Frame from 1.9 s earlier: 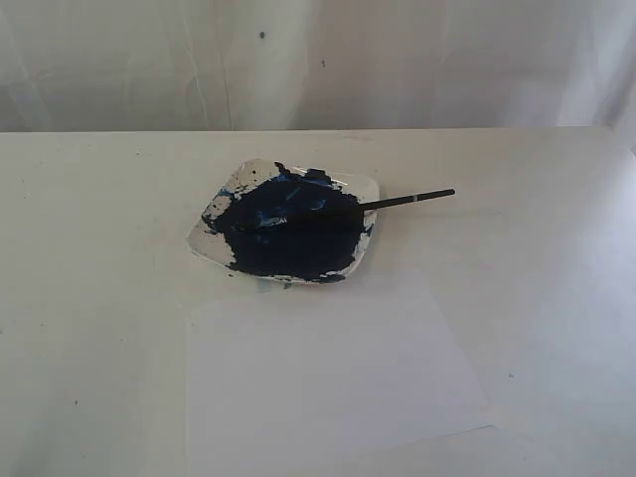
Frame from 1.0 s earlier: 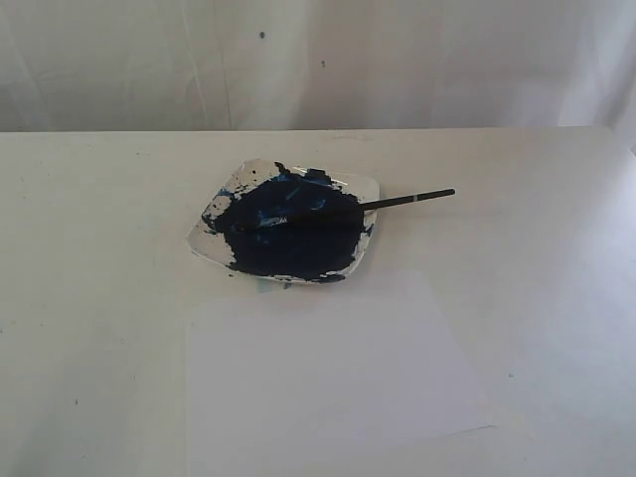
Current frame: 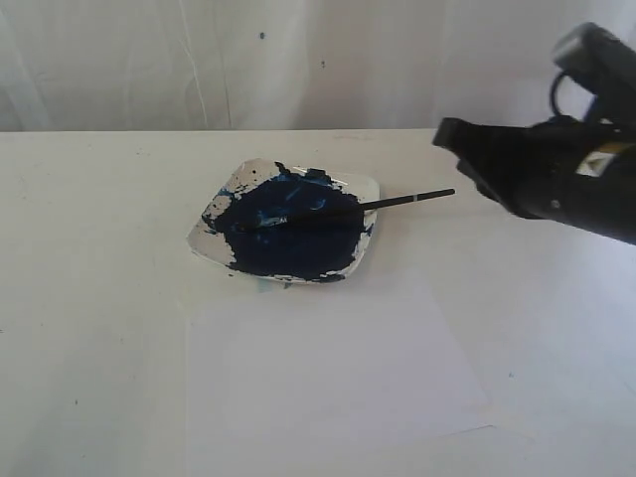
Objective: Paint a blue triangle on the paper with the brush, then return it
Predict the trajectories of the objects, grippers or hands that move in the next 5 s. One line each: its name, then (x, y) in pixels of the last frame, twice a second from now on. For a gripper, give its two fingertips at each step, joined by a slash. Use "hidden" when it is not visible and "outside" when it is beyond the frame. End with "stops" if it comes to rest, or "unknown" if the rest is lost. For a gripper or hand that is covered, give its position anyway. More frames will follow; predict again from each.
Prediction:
black paintbrush: (344, 211) (344, 211) (344, 211) (344, 211) (344, 211) (344, 211) (344, 211) (344, 211) (344, 210) (343, 210) (338, 172)
robot's right gripper: (462, 163)/(462, 163) (402, 153)/(416, 180) (404, 169)/(412, 204) (395, 177)/(402, 210) (398, 187)/(402, 220) (394, 176)/(397, 209) (393, 185)/(396, 217) (393, 190)/(396, 213) (393, 199)/(394, 210) (392, 202)/(393, 211) (391, 151)/(394, 160)

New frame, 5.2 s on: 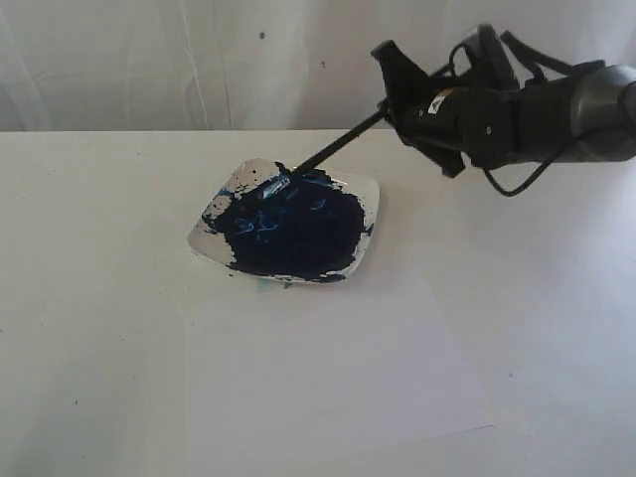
black paintbrush: (337, 145) (299, 85) (289, 106) (281, 101) (276, 58) (275, 22) (294, 20) (365, 58) (374, 74) (369, 83) (356, 100)
robot's left gripper: outside outside outside outside outside outside outside outside outside (161, 344)/(163, 347) (199, 370)/(199, 373)
robot's right gripper: (387, 101)/(393, 109) (305, 20)/(314, 18) (277, 59)/(285, 54) (279, 104)/(286, 99) (272, 63)/(279, 58) outside outside outside (376, 16)/(385, 12) (375, 15)/(385, 10) (354, 59)/(363, 54)

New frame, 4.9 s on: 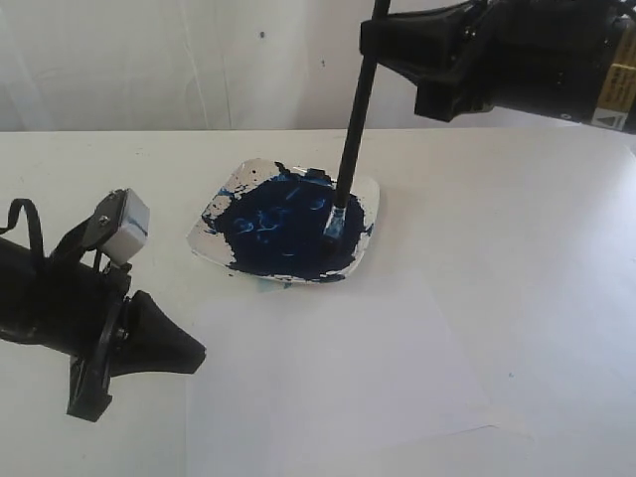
black paintbrush: (364, 89) (327, 140) (327, 161) (325, 173) (319, 167) (293, 184) (283, 188) (274, 207) (278, 210) (298, 205) (336, 188)
robot's left gripper: (197, 365)/(197, 368) (221, 401)/(221, 405) (222, 430)/(222, 434) (213, 440)/(213, 444) (211, 447)/(211, 451) stops
robot's right gripper: (362, 40)/(371, 35) (324, 100)/(330, 95) (320, 131)/(326, 125) (318, 139)/(324, 133) (315, 136)/(320, 129) (287, 161)/(292, 153) (275, 159)/(280, 151) (270, 178)/(275, 170) (273, 180)/(278, 173) (293, 174)/(298, 167) (332, 160)/(337, 153)

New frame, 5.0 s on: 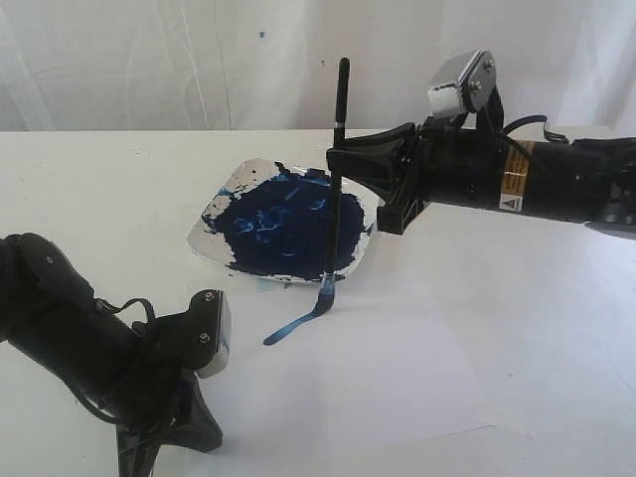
black paintbrush: (336, 188) (353, 180) (364, 169) (355, 150) (327, 150) (287, 182) (280, 192) (286, 207) (290, 210) (301, 219) (312, 221)
robot's right gripper: (332, 160)/(337, 153) (351, 153)/(356, 147) (362, 148)/(367, 142) (362, 97)/(369, 89) (290, 116)/(302, 112) (281, 145)/(293, 142) (277, 152)/(288, 150) (281, 168)/(292, 166) (285, 173)/(297, 171) (294, 177)/(306, 174) (300, 186)/(312, 182)

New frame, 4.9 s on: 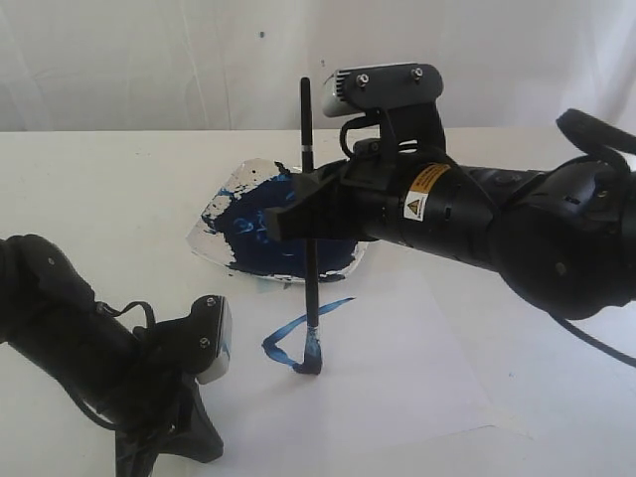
black paintbrush: (310, 227) (321, 198) (332, 170) (343, 142) (330, 161) (330, 168) (332, 173) (335, 178) (341, 189) (347, 201) (355, 212)
robot's right gripper: (300, 186)/(312, 183) (307, 191)/(318, 187) (347, 171)/(359, 167) (335, 116)/(347, 112) (316, 138)/(328, 133) (323, 143)/(333, 137) (325, 149)/(336, 143) (322, 152)/(333, 146) (326, 164)/(337, 158) (335, 172)/(346, 167) (344, 181)/(355, 177)

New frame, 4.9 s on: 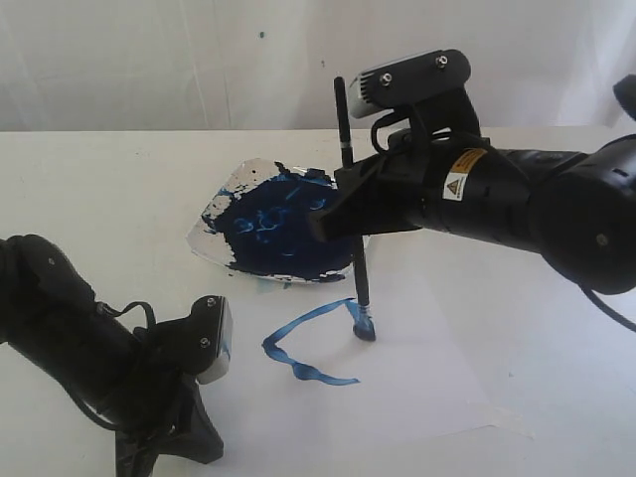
black paintbrush: (353, 210) (363, 221) (372, 229) (374, 233) (371, 230) (359, 225) (356, 225) stops
robot's right gripper: (342, 181)/(353, 176) (352, 189)/(363, 184) (360, 190)/(371, 186) (361, 193)/(373, 189) (360, 189)/(371, 184) (355, 183)/(367, 180) (338, 174)/(350, 170) (340, 181)/(352, 177) (342, 187)/(354, 183) stops

